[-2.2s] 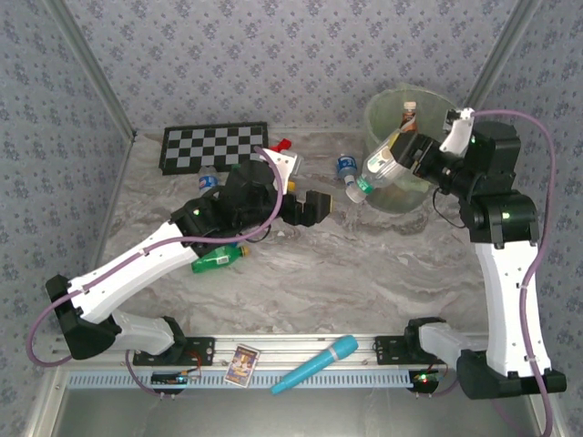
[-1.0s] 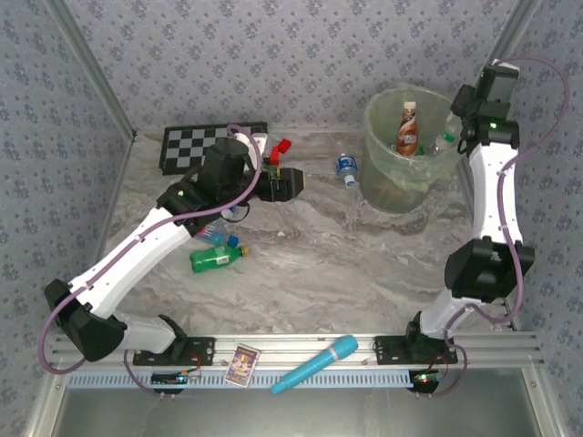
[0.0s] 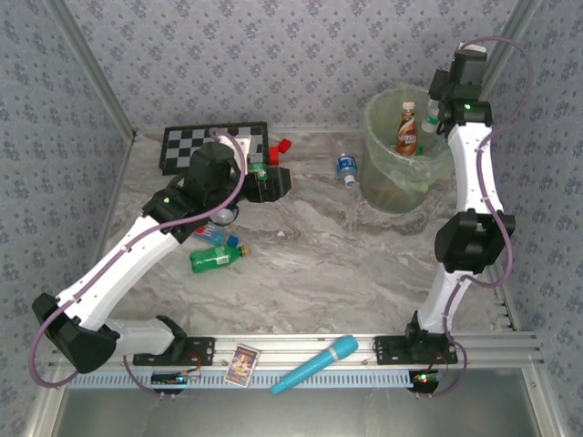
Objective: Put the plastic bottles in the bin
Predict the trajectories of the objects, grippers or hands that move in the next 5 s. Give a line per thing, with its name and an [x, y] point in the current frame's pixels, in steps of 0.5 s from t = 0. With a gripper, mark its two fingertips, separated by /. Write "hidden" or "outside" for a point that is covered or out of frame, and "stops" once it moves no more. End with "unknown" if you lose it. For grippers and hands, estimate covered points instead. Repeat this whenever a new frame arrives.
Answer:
clear bottle with green band and white cap: [435, 110] hidden hidden hidden [409, 122] stops
green bottle with yellow cap: [217, 258] [217, 258] [217, 258] [217, 258] [217, 258] [217, 258] [218, 257] [220, 256] [219, 257] [218, 259] [220, 243]
brown drink bottle: [407, 131] hidden hidden hidden hidden [394, 136] stops
robot's left gripper: [255, 175]/[286, 175] [253, 177]/[284, 177] [232, 192]/[262, 185] [197, 236]/[224, 216] [204, 264]/[221, 236] [203, 264]/[216, 234] [201, 264]/[214, 234] [207, 261]/[218, 234] [213, 263]/[223, 238] [216, 273]/[229, 250] [212, 273]/[222, 254]
robot's right gripper: [445, 79]/[466, 84] [426, 82]/[463, 89] [398, 92]/[437, 97] [354, 132]/[392, 131] [342, 139]/[378, 139] [327, 131]/[362, 131] [340, 145]/[374, 145] [341, 161]/[374, 161] [339, 162]/[372, 162] stops

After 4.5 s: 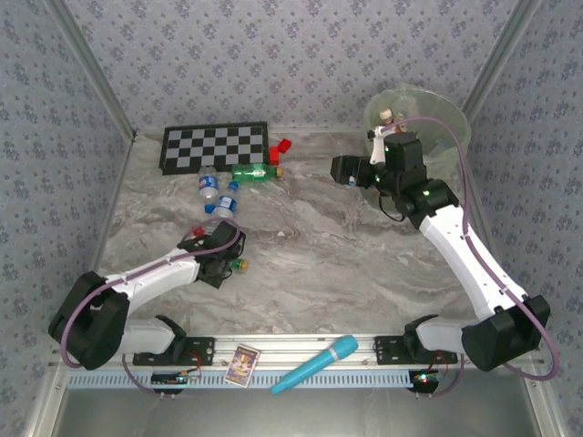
green bottle with yellow cap: [218, 259] [220, 242] [222, 226] [227, 208] [239, 187] [250, 167] [276, 147] [310, 125] [395, 104] [443, 108] [437, 122]
robot's left gripper: [217, 273]/[229, 250] [212, 273]/[223, 253] [211, 259]/[221, 244] [228, 206]/[237, 191] [246, 179]/[256, 165] [249, 176]/[259, 163] [249, 178]/[263, 160] [225, 166]/[244, 144] [224, 168]/[245, 149] [223, 169]/[244, 152] [222, 172]/[243, 155]
robot's right gripper: [337, 163]/[369, 164] [337, 163]/[369, 164] [325, 164]/[355, 163] [277, 188]/[294, 184] [262, 193]/[273, 190] [262, 196]/[274, 194] [265, 194]/[271, 193] [309, 163]/[316, 164] [391, 135]/[399, 138] [433, 143]/[441, 148] [428, 130]/[456, 145]

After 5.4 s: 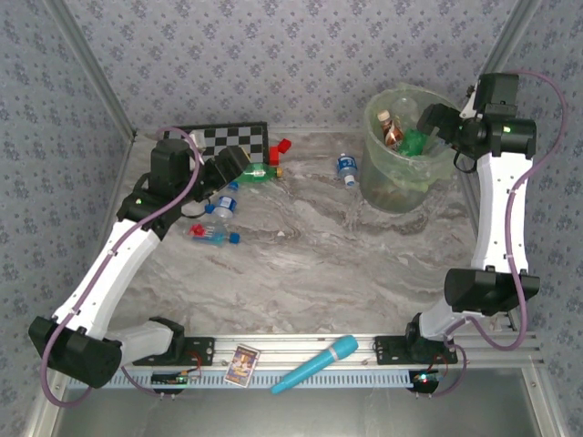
clear bottle with red flower label: [210, 234] [210, 234] [210, 234] [210, 234] hidden hidden hidden [267, 156] [303, 154] [317, 162] [368, 149]
robot's left gripper: [223, 175]/[244, 158] [211, 191]/[236, 171] [215, 228]/[231, 208] [226, 241]/[238, 224] [229, 244]/[239, 231] [224, 238]/[230, 232] [231, 211]/[239, 207] [270, 187]/[278, 189] [303, 194]/[311, 199] [306, 198]/[318, 207] [284, 185]/[313, 203]
robot's right gripper: [428, 124]/[462, 141] [397, 121]/[434, 132] [365, 122]/[403, 123] [361, 126]/[399, 125] [360, 127]/[397, 126] [352, 131]/[389, 130] [330, 122]/[363, 126] [319, 119]/[344, 126] [300, 132]/[323, 136] [304, 136]/[316, 139] [365, 114]/[376, 120]

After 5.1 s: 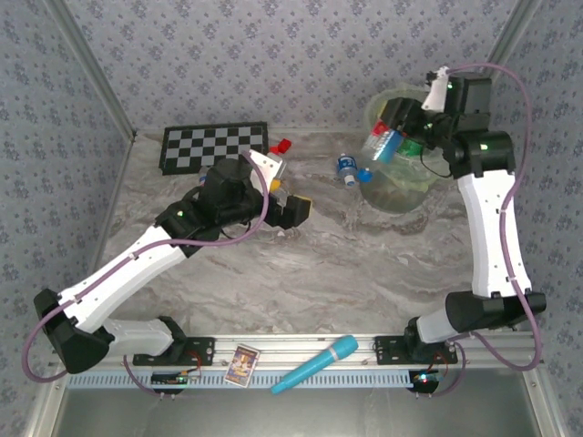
clear bottle with red flower label: [382, 146] [435, 136] [438, 135] [439, 142] [436, 152] hidden [436, 152] stops
robot's left gripper: [279, 185]/[308, 201] [273, 184]/[303, 198] [273, 184]/[303, 197] [270, 183]/[300, 194] [264, 183]/[295, 192] [239, 195]/[271, 196] [222, 208]/[254, 203] [205, 207]/[234, 197] [212, 199]/[235, 194] [217, 203]/[238, 199] [225, 213]/[246, 210]
robot's right gripper: [384, 111]/[397, 118] [443, 97]/[462, 102] [455, 91]/[472, 97] [440, 94]/[477, 107] [417, 96]/[455, 105] [372, 119]/[412, 119] [356, 148]/[395, 143] [334, 160]/[369, 154] [342, 162]/[377, 156] stops

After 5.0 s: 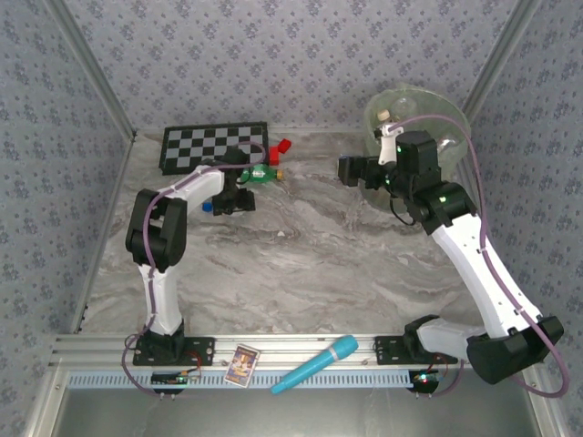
blue-label water bottle with blue cap: hidden hidden [258, 183] [293, 189] [302, 196] [325, 188] [373, 147] [399, 126] [402, 128] [402, 136] [402, 142]
robot's left gripper: [225, 213]/[246, 210] [227, 215]/[245, 212] [245, 208]/[263, 208] [284, 205]/[302, 210] [296, 211]/[315, 218] [288, 206]/[317, 218] [249, 191]/[286, 197] [206, 199]/[243, 198] [189, 207]/[226, 204] [186, 218]/[222, 214] [186, 215]/[222, 204]
robot's right gripper: [345, 162]/[379, 159] [343, 165]/[377, 163] [341, 168]/[372, 169] [335, 158]/[348, 163] [308, 171]/[317, 176] [315, 171]/[321, 175] [410, 111]/[416, 120] [443, 103]/[446, 113] [429, 109]/[436, 127] [446, 102]/[462, 128] [433, 95]/[458, 121]

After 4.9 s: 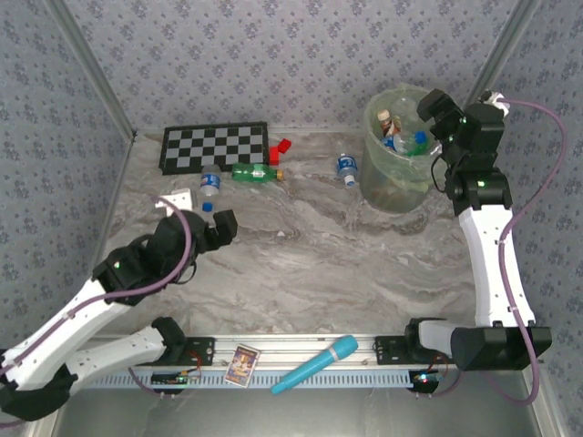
blue-label water bottle with blue cap: [210, 185] [210, 185] [210, 185] [210, 185] [209, 185] [228, 178] [256, 168] [277, 172] [306, 169] [360, 145] [415, 122]
robot's left gripper: [189, 221]/[226, 213] [174, 214]/[206, 198] [190, 220]/[209, 212] [198, 207]/[215, 202] [203, 210]/[212, 208] [207, 211]/[215, 210] [243, 199]/[252, 200] [269, 199]/[278, 203] [268, 203]/[277, 207] [255, 197]/[286, 210] [240, 193]/[276, 203]
robot's right gripper: [436, 97]/[461, 124] [390, 103]/[419, 116] [361, 115]/[390, 120] [360, 119]/[388, 123] [361, 119]/[389, 122] [359, 119]/[387, 123] [347, 119]/[360, 124] [293, 142]/[306, 147] [279, 157]/[291, 161] [298, 147]/[308, 151] [422, 99]/[430, 112]

